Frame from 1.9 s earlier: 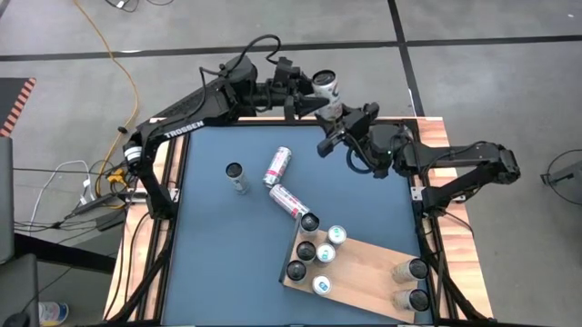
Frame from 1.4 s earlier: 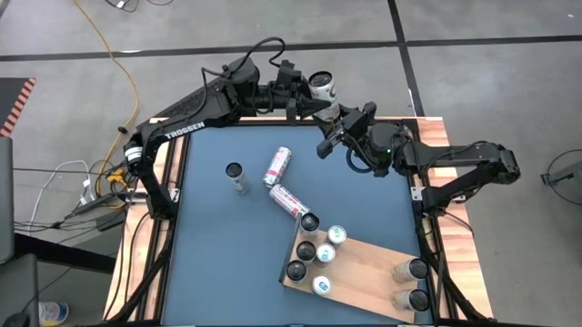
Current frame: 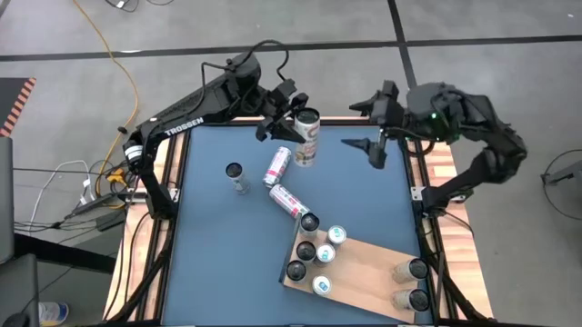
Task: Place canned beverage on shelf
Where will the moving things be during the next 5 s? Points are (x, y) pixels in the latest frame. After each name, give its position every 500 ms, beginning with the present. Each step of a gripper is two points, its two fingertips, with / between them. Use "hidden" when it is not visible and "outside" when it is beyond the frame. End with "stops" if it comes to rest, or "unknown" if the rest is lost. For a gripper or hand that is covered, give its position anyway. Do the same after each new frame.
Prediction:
white can with orange print and black top: (306, 137) (301, 146) (297, 152) (296, 154) (296, 156) stops
robot's left gripper: (316, 130)/(305, 137) (313, 144)/(306, 154) (307, 145)/(302, 157) (306, 147)/(302, 161) (306, 149)/(302, 163) (303, 152)/(300, 166) (304, 150)/(300, 165) (305, 152)/(302, 167) stops
robot's right gripper: (342, 137)/(350, 107) (325, 146)/(327, 117) (313, 157)/(311, 129) (307, 157)/(304, 129) (305, 163)/(301, 137) (306, 156)/(303, 129) (308, 157)/(305, 131) (306, 160)/(302, 135) (307, 165)/(302, 140) (304, 167)/(299, 143) (304, 165)/(301, 150)

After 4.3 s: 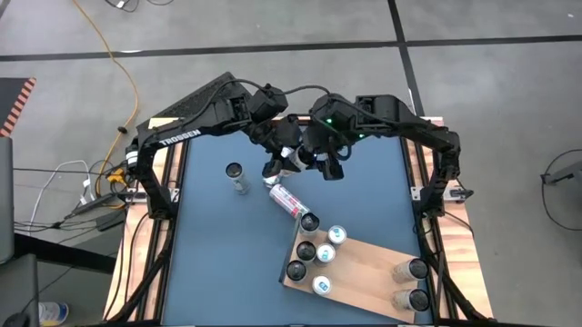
white can with orange print and black top: (296, 160) (296, 160) (308, 166) (338, 181) (367, 196) (387, 213) (400, 232) (411, 246) (408, 246) stops
robot's left gripper: (306, 154)/(302, 170) (306, 155)/(302, 170) (301, 151)/(298, 171) (289, 127)/(289, 150) (287, 112)/(288, 136) (285, 106)/(287, 129) (285, 105)/(289, 128) (288, 101)/(292, 124) stops
robot's right gripper: (306, 168)/(301, 143) (304, 166)/(300, 147) (308, 165)/(305, 150) (346, 157)/(350, 143) (374, 188)/(382, 178) (396, 215)/(404, 207) (408, 237)/(416, 227) (409, 247)/(417, 236) (411, 247)/(420, 237) (410, 247)/(419, 236) (406, 246)/(414, 236)

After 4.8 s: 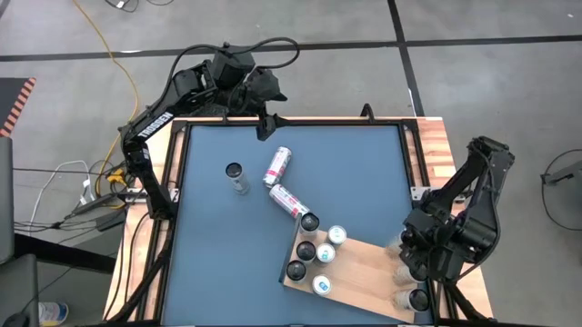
white can with orange print and black top: (405, 245) (406, 247) (408, 248) (410, 250) (413, 252) (415, 254) (417, 256) (419, 258) stops
robot's right gripper: (405, 243)/(413, 233) (406, 250)/(414, 239) (410, 253)/(418, 242) (410, 254)/(419, 244) (417, 257)/(426, 247) (415, 260)/(426, 246) (412, 260)/(426, 241) (399, 251)/(411, 230) (399, 231)/(400, 229) (406, 236)/(406, 236) (415, 242)/(415, 242)

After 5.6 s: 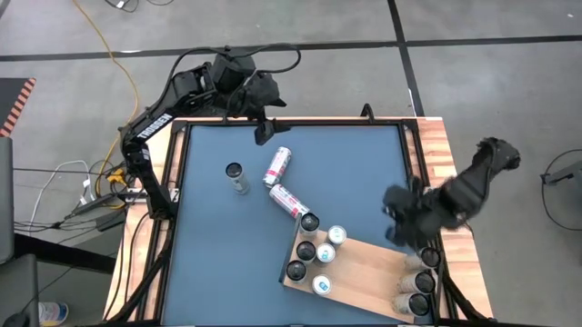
robot's left gripper: (286, 106)/(291, 127) (262, 118)/(269, 135) (250, 131)/(255, 149) (250, 132)/(255, 150) (251, 137)/(257, 154) (253, 137)/(258, 155) (255, 136)/(260, 154) (255, 136)/(260, 154) (257, 134)/(261, 153) (258, 134)/(262, 152) (262, 137)/(266, 156)
robot's right gripper: (385, 210)/(385, 210) (359, 162)/(365, 150) (352, 163)/(361, 147) (358, 189)/(362, 173) (360, 213)/(360, 212) (351, 228)/(351, 227) (349, 235)/(349, 235) (345, 234)/(345, 234) (342, 232)/(342, 232) (342, 232)/(342, 232) (351, 220)/(351, 220)

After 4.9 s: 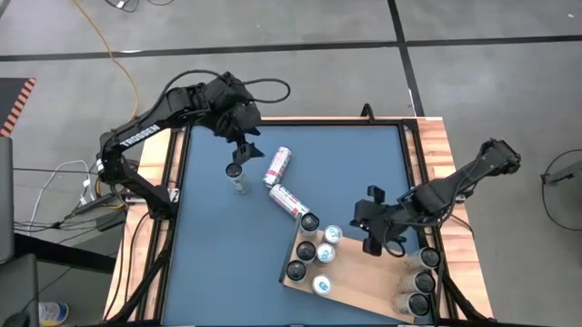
white can with pink print: (277, 166) (277, 166) (277, 166) (277, 166) (276, 167) (278, 167) (289, 151) (302, 134) (309, 143) (312, 147) (313, 149)
robot's left gripper: (260, 136)/(264, 155) (263, 132)/(271, 149) (270, 135)/(283, 148) (279, 139)/(292, 151) (275, 151)/(288, 161) (271, 167)/(280, 175) (288, 154)/(297, 162) (302, 128)/(308, 141) (308, 138)/(312, 155) (310, 143)/(313, 160) (312, 145)/(314, 162)
robot's right gripper: (350, 224)/(350, 224) (346, 184)/(346, 184) (345, 186)/(348, 180) (348, 194)/(352, 188) (349, 196)/(353, 190) (349, 196)/(353, 190) (345, 184)/(348, 176) (356, 144)/(363, 126) (329, 152)/(334, 127) (322, 149)/(325, 125) (318, 156)/(318, 134)

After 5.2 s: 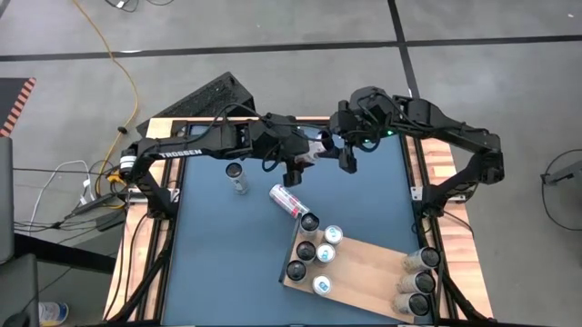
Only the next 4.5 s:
white can with pink print: (313, 149) (323, 154) (348, 174) (364, 205) (368, 232) (371, 253) (375, 271) (378, 288) stops
robot's left gripper: (312, 145)/(314, 163) (313, 145)/(316, 164) (298, 137)/(303, 157) (293, 133)/(300, 153) (272, 126)/(277, 147) (265, 122)/(269, 144) stops
robot's right gripper: (317, 154)/(318, 135) (324, 156)/(324, 141) (361, 172)/(364, 157) (370, 205)/(374, 190) (372, 238)/(379, 226) (377, 262)/(386, 250) (374, 283)/(382, 269) (377, 288)/(386, 274) (380, 286)/(389, 273) (380, 291)/(391, 273)

